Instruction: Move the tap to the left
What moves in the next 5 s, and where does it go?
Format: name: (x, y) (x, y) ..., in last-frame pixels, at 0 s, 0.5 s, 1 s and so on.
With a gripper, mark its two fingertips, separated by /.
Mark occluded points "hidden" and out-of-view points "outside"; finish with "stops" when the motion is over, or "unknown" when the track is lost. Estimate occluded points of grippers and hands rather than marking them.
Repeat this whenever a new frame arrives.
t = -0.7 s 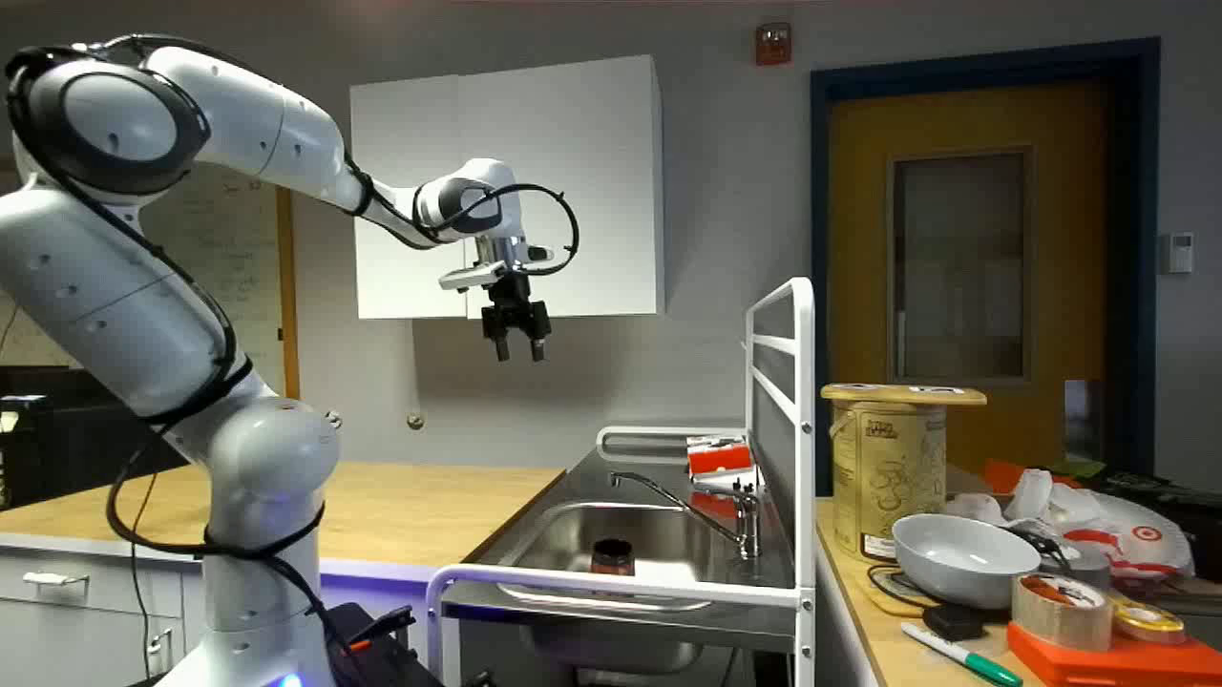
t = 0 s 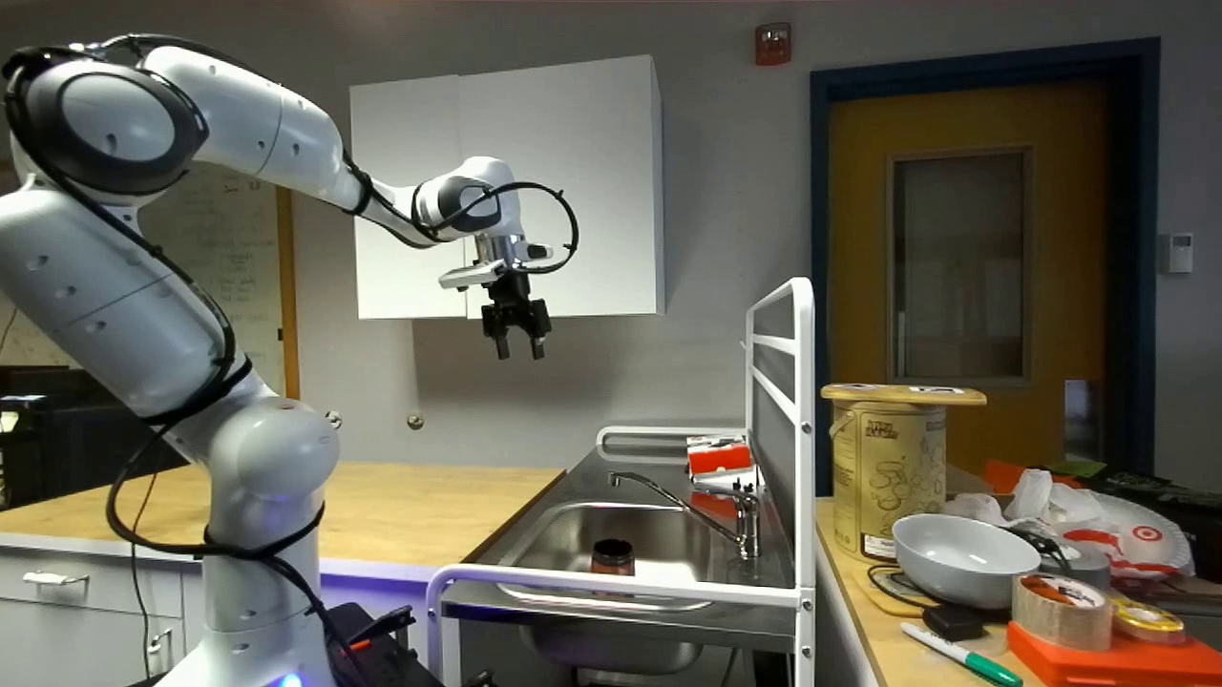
gripper: (540, 357)/(507, 357) (548, 368)/(517, 367) (574, 402)/(552, 395) (598, 433)/(590, 422) (618, 458)/(619, 447) (627, 482)/(629, 471) (631, 497)/(631, 491) (631, 499)/(631, 497) (631, 496)/(631, 495) stops

